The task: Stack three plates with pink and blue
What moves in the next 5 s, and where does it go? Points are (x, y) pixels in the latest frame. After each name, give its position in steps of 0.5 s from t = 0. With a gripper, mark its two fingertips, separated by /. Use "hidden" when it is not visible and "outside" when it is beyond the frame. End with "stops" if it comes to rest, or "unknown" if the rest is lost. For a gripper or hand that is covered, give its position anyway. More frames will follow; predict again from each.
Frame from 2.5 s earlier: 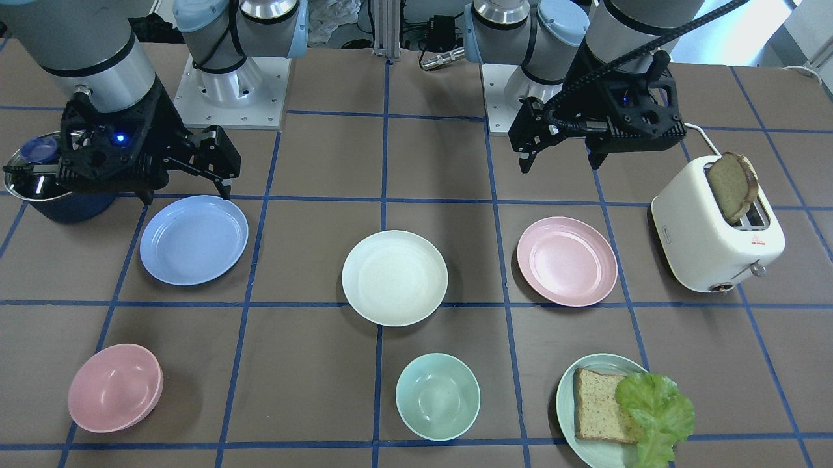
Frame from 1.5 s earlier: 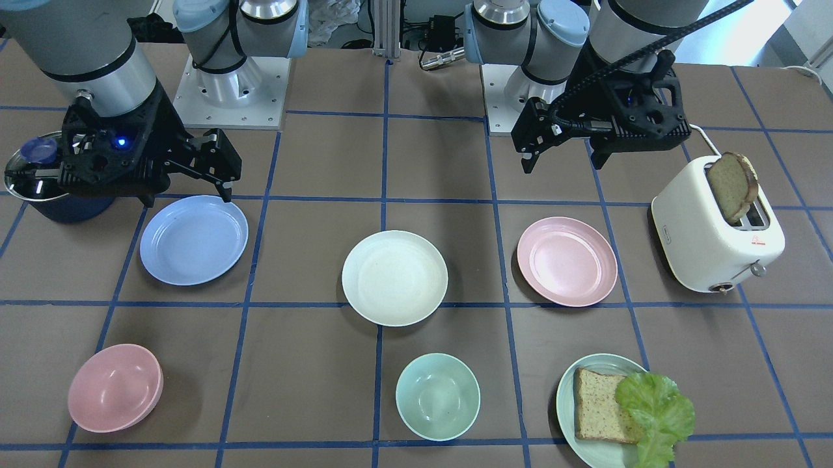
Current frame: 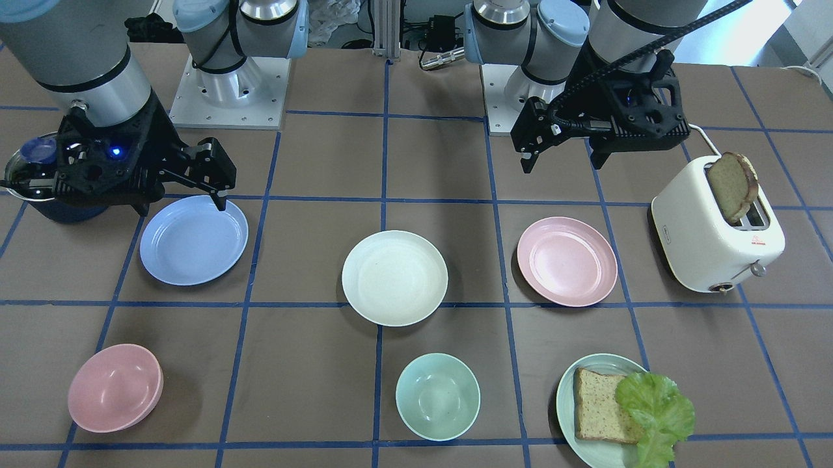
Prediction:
pink plate: (566, 261) (566, 261) (566, 261) (566, 261) (566, 261) (566, 261) (566, 261) (566, 261) (566, 264) (565, 268) (509, 274)
robot's left gripper: (592, 164)/(528, 168) (592, 163)/(528, 167) (592, 162)/(528, 166) (593, 164)/(529, 168) (589, 173)/(527, 178) (557, 229)/(505, 234) (550, 254)/(505, 259) (545, 260)/(512, 264) (527, 265)/(524, 265) (514, 266)/(512, 266) (462, 266)/(460, 266)
robot's right gripper: (220, 206)/(150, 211) (177, 212)/(106, 218) (131, 222)/(64, 230) (123, 235)/(68, 241) (147, 237)/(104, 242) (160, 238)/(127, 243) (156, 240)/(131, 245) (153, 244)/(133, 247) (152, 244)/(140, 246) (147, 245)/(144, 246) (134, 248)/(132, 248)

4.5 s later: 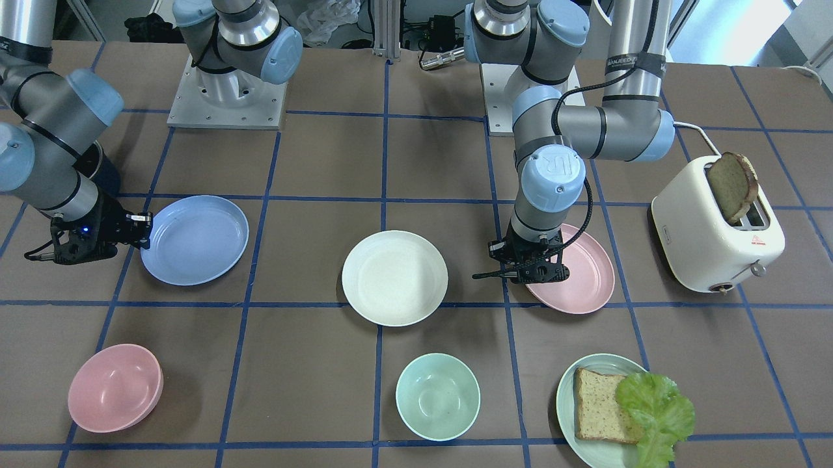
pink plate: (565, 268) (504, 274) (444, 280) (410, 282) (401, 279) stops
blue plate: (194, 239) (184, 240) (174, 240) (169, 238) (168, 234) (182, 234) (207, 237) (231, 239) (276, 247) (324, 256) (360, 264)
robot's left gripper: (511, 266)/(509, 266) (457, 267)/(455, 267) (381, 277)/(379, 277) (357, 277)/(355, 277) (350, 272)/(347, 272) (370, 267)/(331, 267) (445, 246)/(385, 244) (540, 198)/(473, 196) (575, 168)/(512, 170) (593, 166)/(530, 166) (594, 166)/(532, 166)
robot's right gripper: (146, 245)/(144, 246) (132, 248)/(131, 249) (117, 245)/(115, 246) (116, 243)/(114, 243) (113, 238)/(111, 238) (113, 239)/(111, 240) (110, 240)/(108, 240) (154, 239)/(152, 239) (219, 240)/(216, 240) (275, 250)/(273, 250) (314, 254)/(312, 253)

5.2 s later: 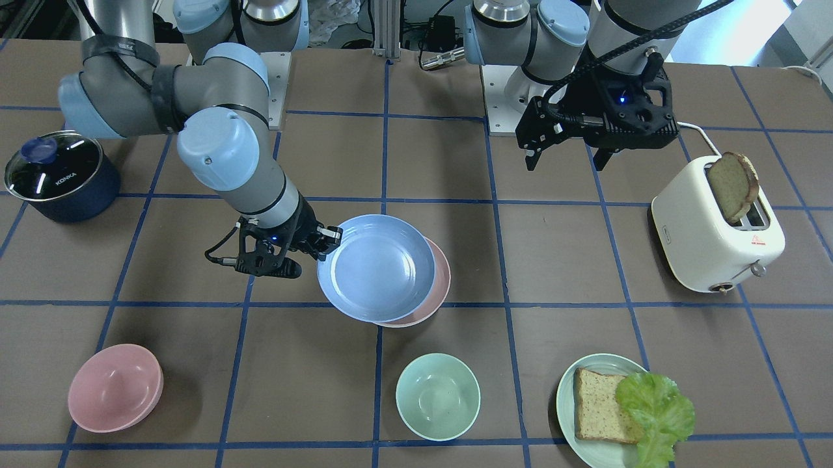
blue plate: (376, 268) (386, 272) (396, 276) stops
robot's right gripper: (328, 256)/(327, 256) (348, 261)/(345, 261) (350, 263)/(348, 263) (349, 264)/(347, 264) (348, 264)/(347, 264) (349, 264)/(347, 264) (348, 264)/(347, 264) (350, 265)/(346, 264) (364, 268)/(329, 264) (365, 278)/(317, 274) (334, 281)/(279, 280)

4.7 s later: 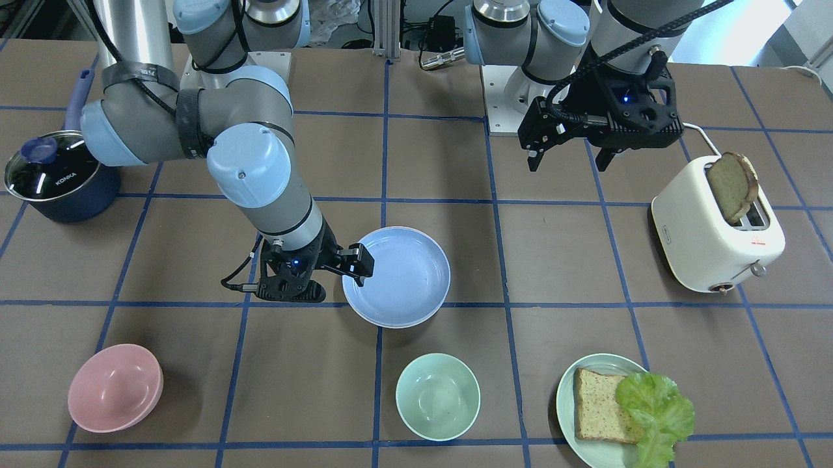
robot's right gripper: (358, 281)/(308, 279) (312, 274)/(256, 274) (242, 235)/(178, 234) (228, 194)/(162, 193) (236, 173)/(168, 174) (245, 166)/(178, 167) (242, 164)/(174, 165) (240, 163)/(172, 164) (240, 161)/(171, 162) (236, 159)/(166, 159) (236, 156)/(167, 156)

